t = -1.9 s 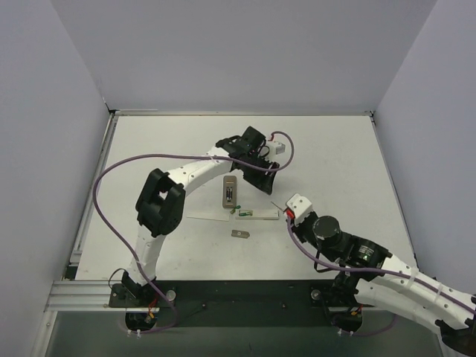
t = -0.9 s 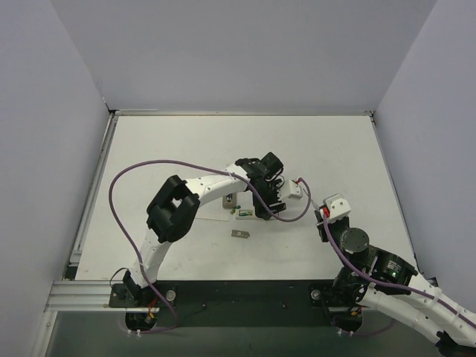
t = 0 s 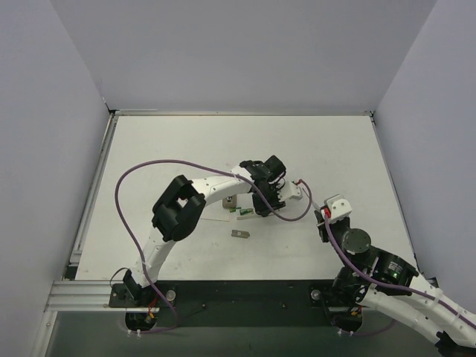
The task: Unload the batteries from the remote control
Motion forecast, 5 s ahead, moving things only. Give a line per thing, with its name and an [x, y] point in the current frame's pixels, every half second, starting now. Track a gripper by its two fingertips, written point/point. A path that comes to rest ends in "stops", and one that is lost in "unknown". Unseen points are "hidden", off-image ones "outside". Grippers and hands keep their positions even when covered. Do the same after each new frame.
white remote control: [257, 212] [262, 197] [258, 197] [259, 196] [260, 196] [259, 196] [258, 196] [257, 196] [254, 193] [254, 198] [256, 198]
thin clear-handled screwdriver: [314, 204] [295, 205] [279, 216] [269, 215] hidden hidden hidden hidden [274, 207] [278, 207] [280, 207]
green battery: [246, 211] [251, 201] [251, 205] [255, 205] hidden hidden hidden hidden [242, 206] stops
robot's left gripper: [264, 209]/[266, 216] [266, 191]/[271, 195] [258, 195]/[265, 195] [258, 192]/[264, 190] [258, 191]/[264, 189] [258, 192]/[264, 190] [256, 191]/[262, 189] [254, 191]/[260, 189] [253, 185]/[260, 183] [250, 193]/[258, 192] [246, 186]/[262, 185]
robot's right gripper: [315, 211]/[319, 208] [301, 216]/[305, 213] [282, 226]/[285, 222] [275, 221]/[277, 217] [272, 219]/[274, 214] [271, 220]/[273, 215] [265, 218]/[267, 214] [265, 219]/[267, 215] [279, 214]/[282, 209] [282, 214]/[285, 210] [284, 213]/[287, 209]

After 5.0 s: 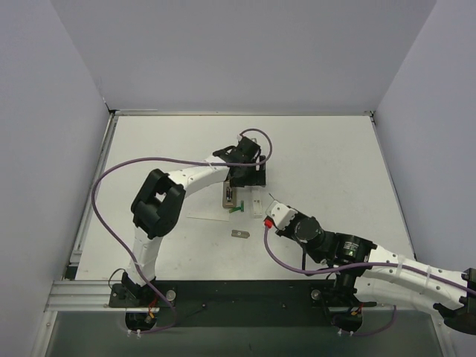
thin clear-handled screwdriver: [280, 207] [278, 208] hidden hidden hidden hidden hidden hidden [245, 199] stops
robot's left gripper: [244, 186]/[262, 185] [211, 172]/[232, 173] [218, 180]/[236, 181] [218, 182]/[234, 181] [214, 180]/[225, 178] [220, 181]/[227, 179] [222, 183]/[226, 182] stops
robot's right gripper: [284, 213]/[287, 209] [281, 214]/[284, 210] [273, 207]/[276, 203] [249, 201]/[251, 197] [240, 198]/[241, 194] [243, 199]/[243, 194] [240, 196]/[241, 192] [239, 193]/[240, 189] [253, 202]/[254, 198] [254, 204]/[255, 200] [253, 207]/[255, 203]

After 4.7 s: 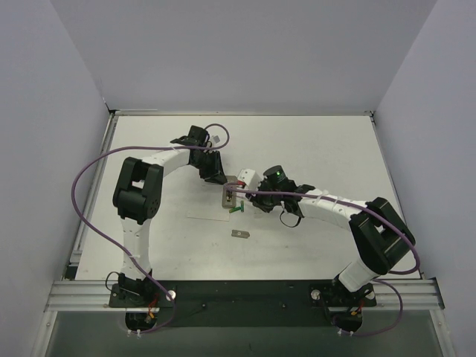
thin clear-handled screwdriver: [246, 198] [245, 199] [245, 201] [244, 202] [228, 204] [221, 206] [222, 206] [223, 207] [235, 202] [251, 197] [254, 192]
black battery: [228, 195] [227, 195] [226, 195] [225, 195] [182, 194] [158, 190] [150, 183] [142, 176] hidden hidden hidden
robot's left gripper: [223, 184]/[227, 183] [223, 184]/[227, 183] [224, 184]/[227, 183] [225, 184]/[228, 183] [221, 183]/[228, 181] [144, 156]/[144, 156] [141, 172]/[141, 172] [140, 172]/[140, 172] [136, 162]/[147, 159] [203, 165]/[210, 163] [217, 182]/[225, 180]
robot's right gripper: [253, 204]/[255, 201] [252, 208]/[254, 205] [251, 209]/[253, 206] [247, 208]/[249, 205] [245, 206]/[247, 203] [233, 219]/[234, 215] [238, 215]/[239, 211] [240, 215]/[241, 211] [245, 213]/[247, 208] [258, 205]/[260, 201] [264, 202]/[266, 198]

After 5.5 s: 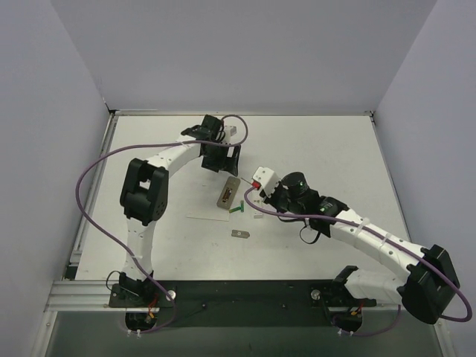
thin clear-handled screwdriver: [256, 187] [259, 186] [261, 187] [254, 204] [247, 223] [250, 214] [253, 205] [255, 202] [256, 197] [255, 194] [252, 194]
green battery: [234, 210] [239, 214] [245, 220] [254, 228] [262, 235] stops
robot's left gripper: [219, 172]/[237, 175] [223, 178]/[239, 185] [221, 177]/[224, 178] [209, 174]/[213, 174] [225, 171]/[228, 171] [220, 181]/[223, 181] [220, 188]/[223, 188] [224, 193]/[228, 192] [226, 175]/[232, 174] [230, 182]/[236, 181] [231, 183]/[236, 182]
robot's right gripper: [268, 197]/[271, 193] [273, 198]/[276, 194] [274, 198]/[276, 194] [264, 210]/[266, 207] [257, 230]/[259, 227] [258, 220]/[261, 217] [264, 212]/[266, 209] [264, 210]/[266, 207] [264, 202]/[266, 199] [263, 200]/[265, 196] [260, 200]/[262, 196]

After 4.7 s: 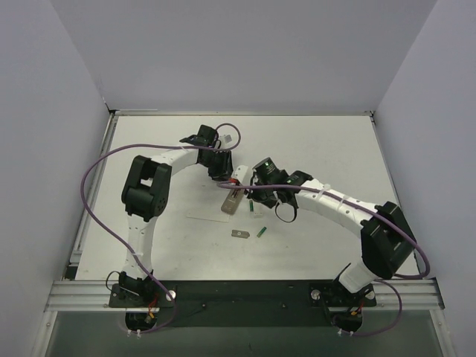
thin clear-handled screwdriver: [253, 194] [251, 194] [249, 194] [250, 195] [251, 196] [251, 198] [251, 196] [251, 196] hidden hidden [276, 204]
black battery: [236, 192] [236, 192] [236, 192] [236, 192] [235, 192] [235, 192] [224, 190] [219, 178] stops
robot's left gripper: [231, 182]/[236, 182] [231, 183]/[236, 182] [232, 183]/[236, 182] [232, 183]/[236, 183] [231, 184]/[236, 183] [231, 184]/[236, 183] [231, 184]/[235, 183] [217, 175]/[222, 173] [208, 161]/[212, 160] [207, 154]/[218, 153] [196, 180]/[213, 180]
robot's right gripper: [261, 201]/[263, 197] [260, 200]/[262, 196] [260, 201]/[261, 197] [260, 203]/[262, 199] [262, 211]/[264, 207] [262, 211]/[264, 207] [261, 208]/[263, 204] [259, 206]/[261, 202] [260, 201]/[262, 198] [280, 199]/[284, 197] [285, 212]/[289, 211]

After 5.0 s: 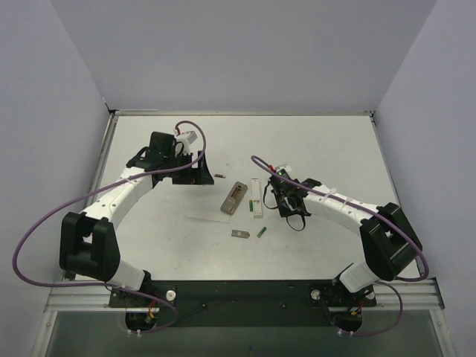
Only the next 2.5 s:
robot's left gripper: [195, 181]/[213, 181] [196, 179]/[214, 180] [196, 178]/[214, 179] [203, 175]/[219, 180] [198, 172]/[215, 181] [194, 174]/[212, 184]
robot's right gripper: [285, 213]/[289, 211] [283, 213]/[288, 212] [283, 213]/[288, 212] [280, 200]/[307, 194] [303, 194]/[335, 194] [307, 196]/[338, 198]

